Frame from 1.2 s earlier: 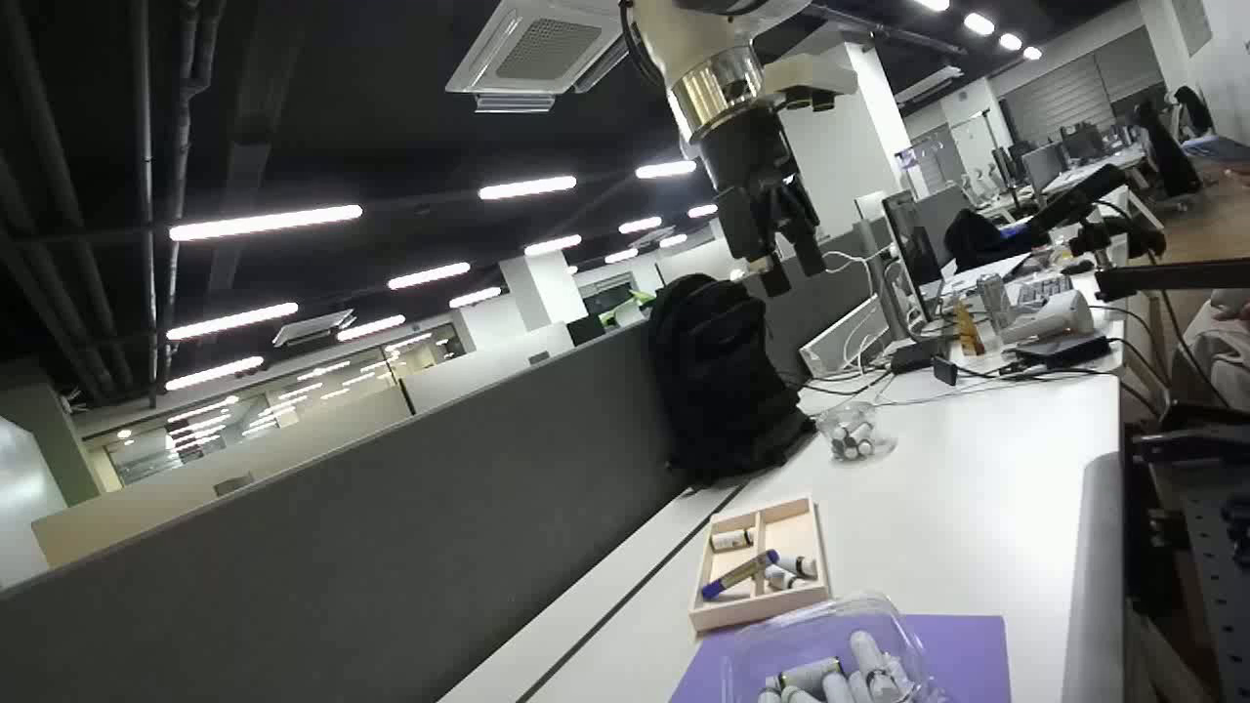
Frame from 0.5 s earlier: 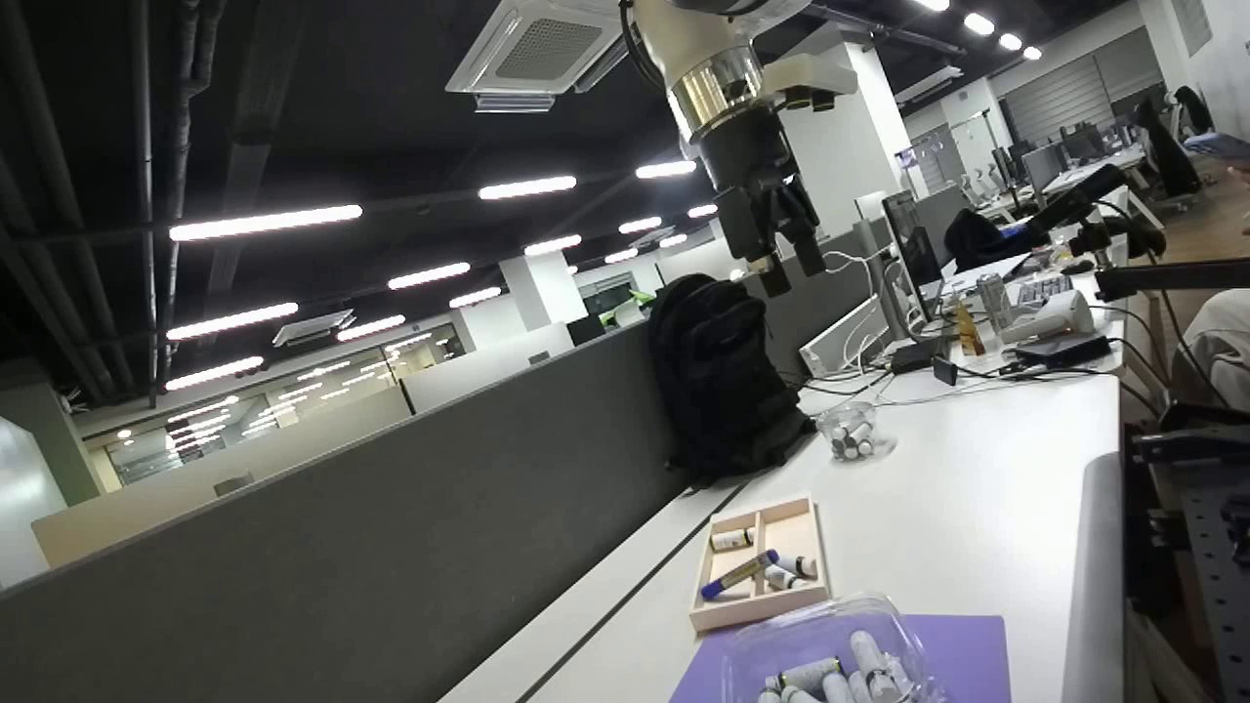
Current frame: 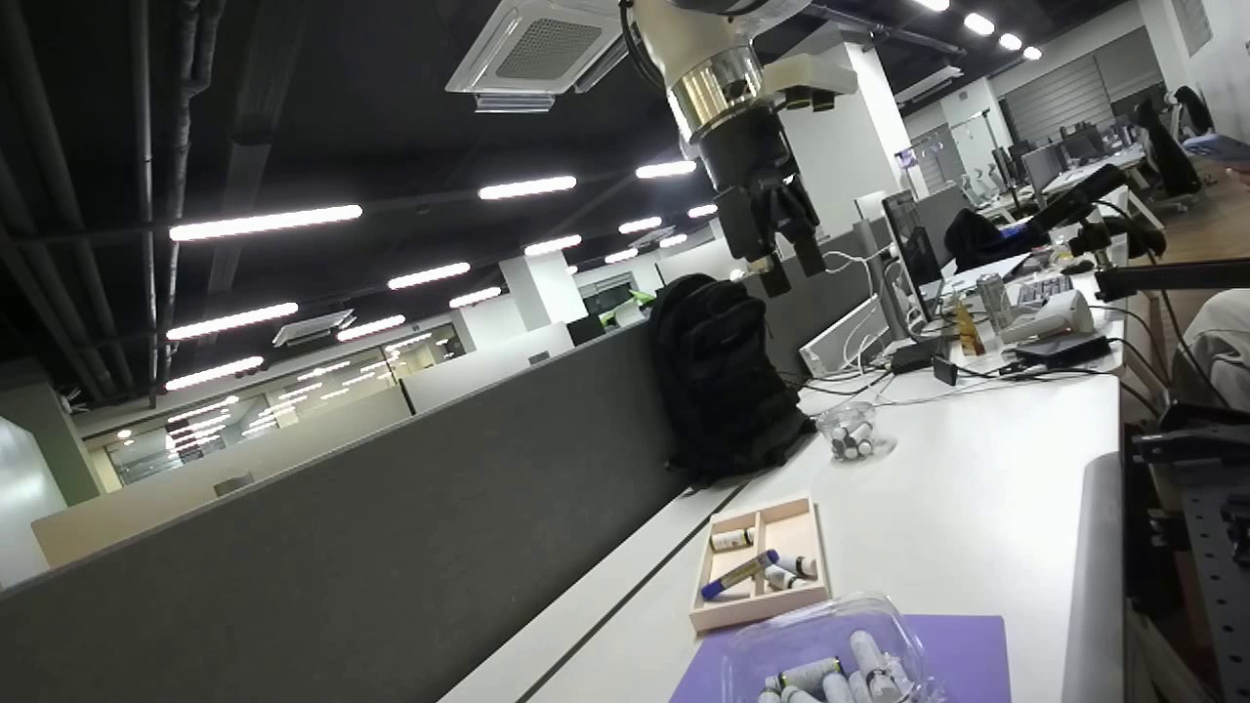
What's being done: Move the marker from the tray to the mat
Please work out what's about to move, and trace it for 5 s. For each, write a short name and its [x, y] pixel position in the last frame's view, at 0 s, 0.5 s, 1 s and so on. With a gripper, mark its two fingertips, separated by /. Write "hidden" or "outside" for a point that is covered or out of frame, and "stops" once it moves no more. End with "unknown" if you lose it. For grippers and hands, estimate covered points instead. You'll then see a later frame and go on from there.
black robot gripper: [779, 293]/[814, 273] [754, 304]/[793, 284] [726, 361]/[757, 340] [708, 399]/[731, 380] [709, 415]/[728, 398] [716, 449]/[733, 433] [724, 498]/[736, 477] [733, 538]/[742, 509] [748, 568]/[752, 541] [745, 560]/[749, 539] [743, 551]/[745, 537]

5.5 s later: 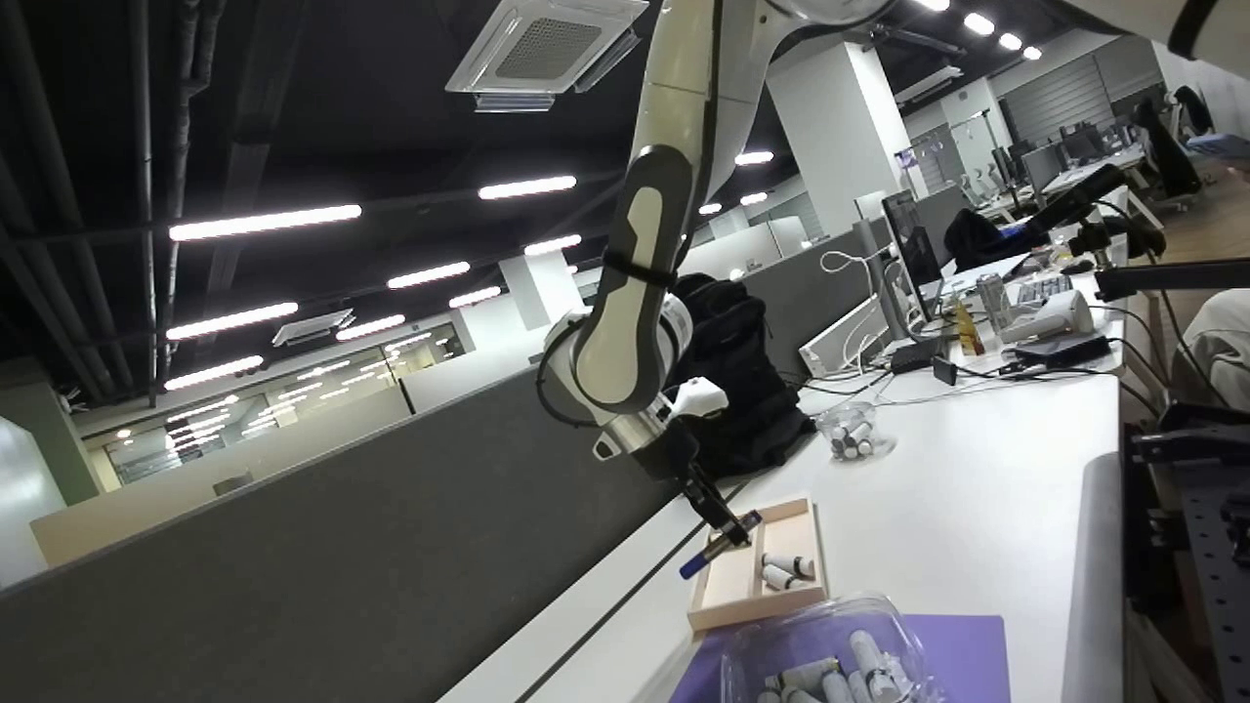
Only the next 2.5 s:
blue marker: [721, 545] [714, 584] [708, 623] [711, 650] [718, 659] [719, 660]
black robot gripper: [740, 543]/[742, 535] [735, 581]/[737, 572] [729, 619]/[732, 608] [733, 641]/[735, 628] [731, 630]/[730, 612] [723, 615]/[721, 596]

